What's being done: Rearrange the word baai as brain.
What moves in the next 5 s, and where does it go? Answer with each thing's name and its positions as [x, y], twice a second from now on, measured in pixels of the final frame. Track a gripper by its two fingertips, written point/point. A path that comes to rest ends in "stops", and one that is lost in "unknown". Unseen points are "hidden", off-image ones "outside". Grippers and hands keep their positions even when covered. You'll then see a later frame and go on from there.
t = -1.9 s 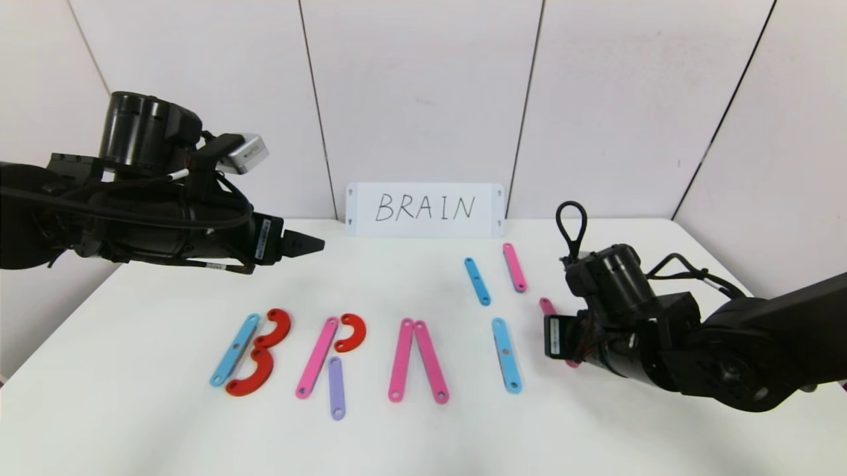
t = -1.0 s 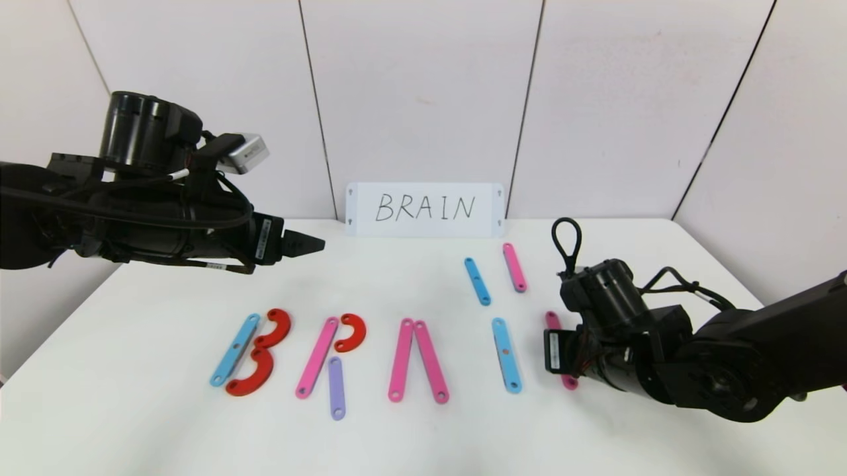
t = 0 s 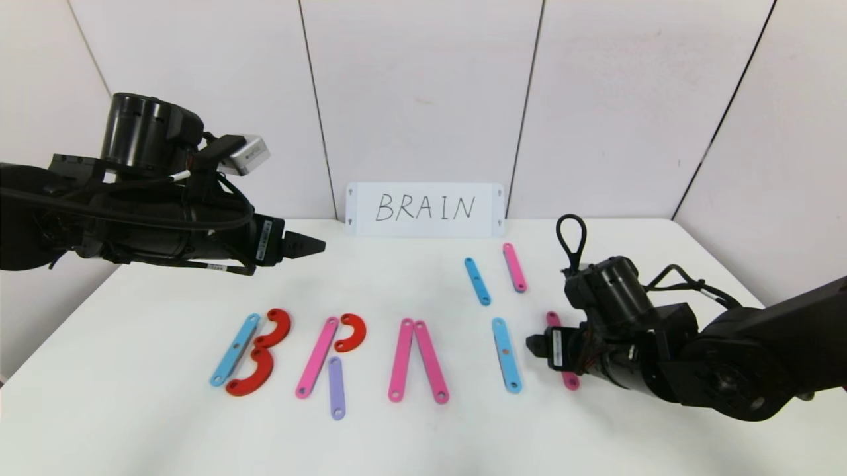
blue strip: [478, 280] [478, 280] [478, 280] [478, 280] [478, 280] [477, 280] [471, 283] [476, 288] [516, 288] [560, 311] [588, 332]
robot's right gripper: [535, 342]/[598, 346] [529, 323]/[591, 327] [507, 286]/[565, 285] [471, 264]/[524, 257] [451, 277]/[500, 266] [449, 287]/[493, 276] [466, 285]/[478, 283] [477, 287]/[483, 285] [513, 281]/[520, 280] [566, 312]/[574, 310] [591, 335]/[598, 333]

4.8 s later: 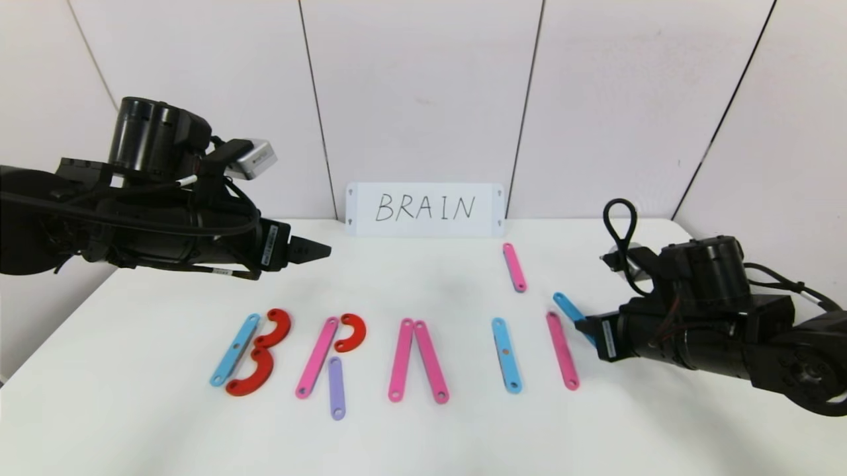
blue strip: [584, 324] [595, 345] stops
robot's right gripper: [585, 326]/[592, 324] [593, 346]/[600, 344] [596, 349]/[603, 348] [590, 344]/[607, 340] [577, 342]/[626, 332] [564, 338]/[614, 327] [544, 340]/[594, 330] [535, 343]/[584, 332] [538, 339]/[588, 328] [548, 344]/[602, 334] [563, 357]/[621, 353]

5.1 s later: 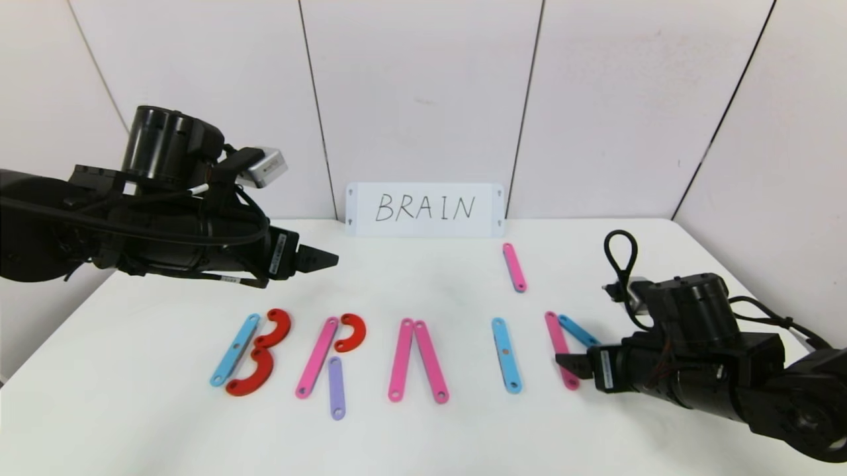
robot's right gripper: [564, 358]/[621, 355] [560, 364]/[618, 360] [556, 342]/[613, 338] [540, 325]/[595, 323] [534, 324]/[587, 322] [530, 326]/[583, 323] [528, 327]/[582, 323] [522, 302]/[575, 298] [503, 265]/[551, 263] [494, 265]/[540, 262] [506, 270]/[528, 268]

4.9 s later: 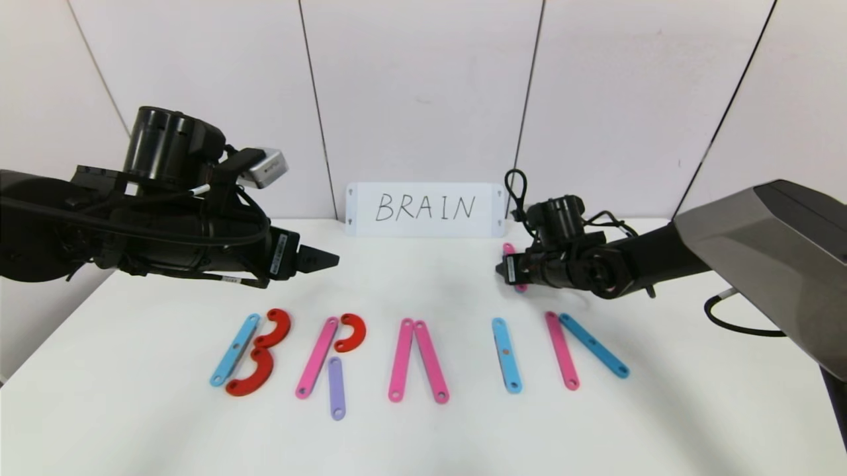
pink strip: [515, 267] [536, 272] [556, 276] [586, 287] [621, 313] [622, 332] [622, 338] stops
robot's right gripper: [504, 269]/[530, 267] [514, 271]/[521, 270] [537, 269]/[545, 268] [590, 292]/[599, 292] [617, 316]/[626, 317] [618, 334]/[627, 335] [617, 341]/[626, 341] [615, 341]/[629, 341] [597, 334]/[650, 337] [583, 329]/[641, 336] [577, 329]/[634, 336]

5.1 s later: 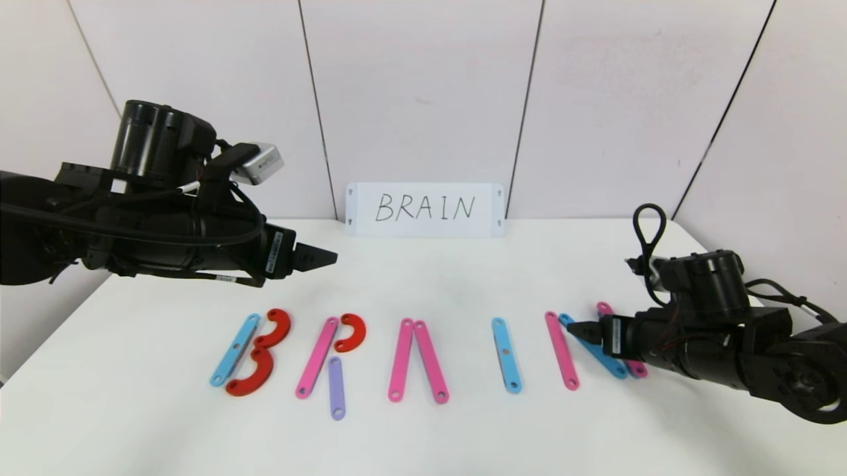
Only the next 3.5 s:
robot's left gripper: [277, 242]/[331, 258] [276, 241]/[330, 257] [255, 236]/[313, 254] [185, 279]/[249, 308] [60, 365]/[131, 418] outside outside outside
robot's right gripper: [575, 329]/[632, 337] [579, 324]/[637, 331] [618, 300]/[683, 306] [741, 333]/[821, 333] outside outside stops

